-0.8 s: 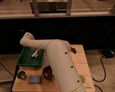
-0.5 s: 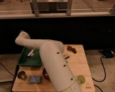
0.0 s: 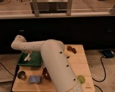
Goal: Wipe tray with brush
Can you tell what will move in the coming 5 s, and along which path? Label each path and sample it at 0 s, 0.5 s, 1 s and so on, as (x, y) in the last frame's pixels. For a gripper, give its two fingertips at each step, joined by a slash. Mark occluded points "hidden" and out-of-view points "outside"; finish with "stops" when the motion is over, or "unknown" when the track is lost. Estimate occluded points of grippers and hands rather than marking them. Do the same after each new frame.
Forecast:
white brush with dark bristles: (27, 58) (34, 57) (38, 54) (31, 55) (29, 57) (30, 55) (31, 53) (32, 52) (32, 55) (34, 55) (35, 55)
robot's right gripper: (30, 54)/(29, 54) (37, 54)/(36, 54) (42, 51)/(41, 51) (36, 51)/(35, 51) (32, 53)/(31, 53) (38, 54)/(37, 54) (41, 52)/(40, 51) (36, 49)/(35, 48) (34, 51)/(33, 51) (37, 53)/(36, 52) (38, 52)/(37, 51)

